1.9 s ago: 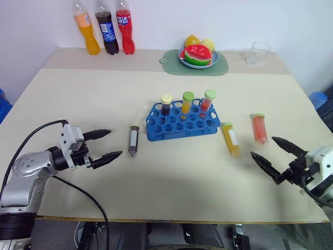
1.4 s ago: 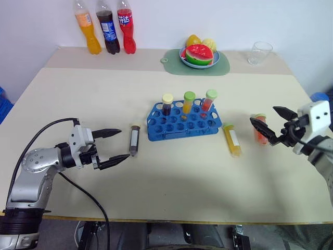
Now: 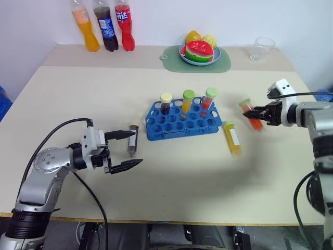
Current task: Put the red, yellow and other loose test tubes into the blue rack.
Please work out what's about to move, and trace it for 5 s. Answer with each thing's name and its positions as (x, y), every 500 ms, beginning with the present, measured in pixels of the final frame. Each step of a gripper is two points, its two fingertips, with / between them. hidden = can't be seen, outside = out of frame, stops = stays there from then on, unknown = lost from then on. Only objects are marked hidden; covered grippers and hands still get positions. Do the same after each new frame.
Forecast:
red test tube with green cap: (252, 115) (218, 112) (209, 109) (210, 105) (212, 112) (215, 117) (214, 117) (213, 118) (214, 118) (216, 119) (210, 117)
yellow test tube with green cap: (232, 139) (232, 139) (232, 139) (232, 139) (232, 139) (232, 139) (231, 139) (230, 138) (232, 144) (236, 155) (193, 124)
left gripper: (136, 133)/(144, 159) (138, 125)/(145, 150) (137, 124)/(145, 148) (136, 123)/(146, 148) (137, 123)/(146, 148) (137, 123)/(147, 148) (139, 126)/(149, 151) (142, 130)/(151, 154) (141, 128)/(151, 152) (140, 126)/(150, 149) (137, 126)/(147, 149)
right gripper: (242, 114)/(251, 108) (210, 110)/(222, 105) (201, 105)/(214, 101) (204, 102)/(217, 99) (206, 107)/(217, 105) (200, 118)/(221, 101) (208, 128)/(221, 117) (215, 138)/(221, 134) (220, 143)/(225, 139) (225, 153)/(232, 145) (184, 121)/(196, 114)

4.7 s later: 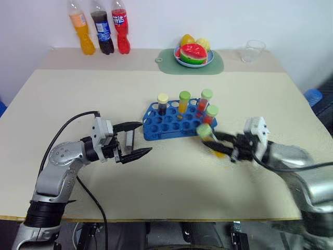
red test tube with green cap: (209, 118) (211, 117) (211, 117) (212, 116) (213, 116) (213, 116) (217, 116) (220, 117) stops
yellow test tube with green cap: (211, 141) (182, 112) (185, 108) (187, 114) (188, 117) (189, 120) (195, 120) stops
dark test tube with cream cap: (130, 139) (130, 139) (130, 139) (130, 139) (130, 139) (130, 139) (134, 138) (136, 137) (140, 130) (149, 118) (157, 106)
left gripper: (143, 123)/(152, 148) (134, 127)/(143, 150) (130, 127)/(140, 149) (125, 123)/(138, 140) (120, 118)/(136, 128) (117, 121)/(136, 122) (130, 126)/(142, 130) (135, 123)/(142, 129) (139, 119)/(146, 124) (149, 107)/(154, 112) (159, 94)/(163, 100)
right gripper: (202, 142)/(212, 132) (173, 107)/(185, 102) (177, 103)/(190, 99) (183, 117)/(195, 107) (190, 130)/(201, 113) (200, 145)/(211, 121) (203, 149)/(212, 125) (204, 158)/(210, 132) (204, 159)/(211, 134) (205, 158)/(214, 135) (206, 157)/(217, 135)

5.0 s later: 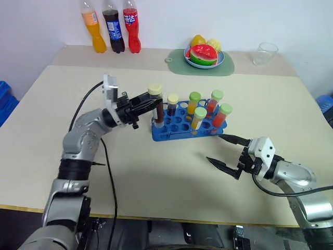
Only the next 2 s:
dark test tube with cream cap: (157, 106) (168, 109) (175, 115) (175, 125) (170, 123)
left gripper: (159, 94)/(163, 100) (171, 99)/(175, 106) (180, 106)/(183, 114) (180, 111)/(185, 126) (137, 116)/(149, 133)
right gripper: (206, 157)/(217, 135) (205, 156)/(219, 135) (204, 155)/(220, 134) (204, 155)/(219, 135) (217, 151)/(235, 134)

